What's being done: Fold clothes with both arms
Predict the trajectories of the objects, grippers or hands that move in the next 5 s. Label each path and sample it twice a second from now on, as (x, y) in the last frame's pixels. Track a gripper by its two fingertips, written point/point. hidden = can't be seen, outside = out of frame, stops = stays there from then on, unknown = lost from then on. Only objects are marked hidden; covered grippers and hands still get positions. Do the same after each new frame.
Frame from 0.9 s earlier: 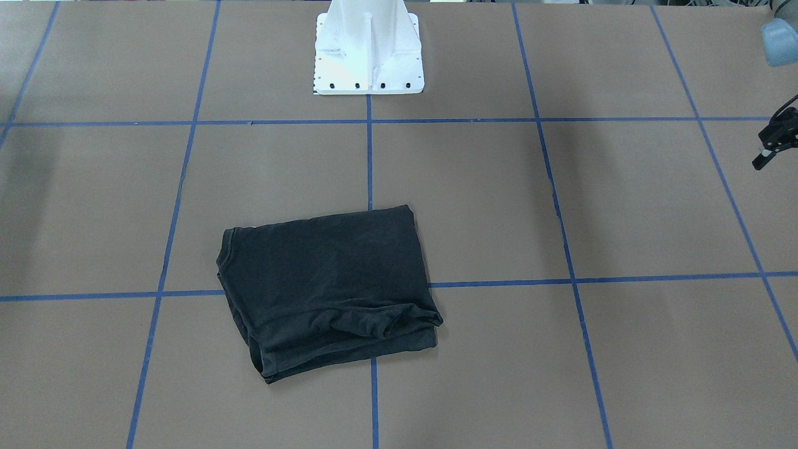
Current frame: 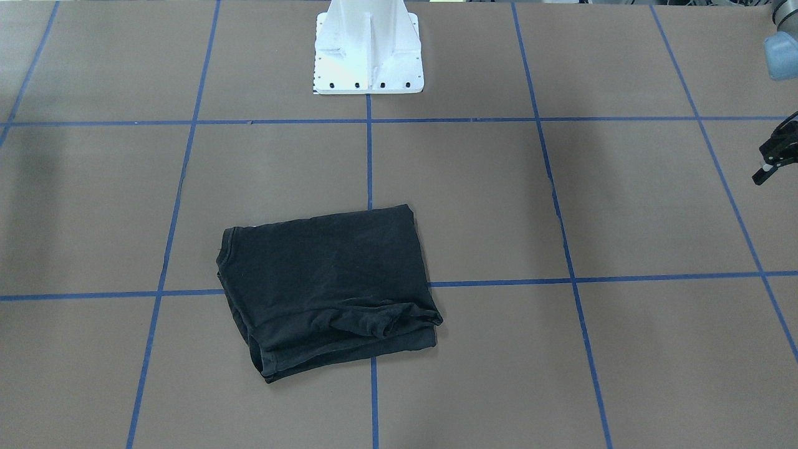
robot's left gripper: outside/(756, 183) outside/(749, 166) outside/(763, 158) outside outside outside outside stops

